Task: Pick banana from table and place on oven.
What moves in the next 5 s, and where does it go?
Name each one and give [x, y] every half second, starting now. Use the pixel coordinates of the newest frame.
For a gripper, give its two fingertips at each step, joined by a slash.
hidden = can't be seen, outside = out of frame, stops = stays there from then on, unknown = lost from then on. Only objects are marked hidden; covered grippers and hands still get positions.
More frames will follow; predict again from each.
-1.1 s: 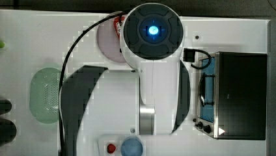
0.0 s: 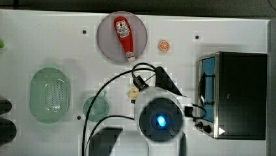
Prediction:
peeled toy banana: [141, 91] hidden hidden hidden hidden hidden hidden [243, 71] [253, 93] hidden hidden
gripper: [156, 107]/[142, 86] [147, 112]/[135, 97] [144, 101]/[133, 86] [142, 101]/[131, 88] [139, 96]/[134, 90] [141, 91]/[137, 85] [153, 83]/[147, 75] [222, 90]/[216, 77] [252, 113]/[245, 104] [250, 112]/[235, 96] [242, 92]/[222, 76]

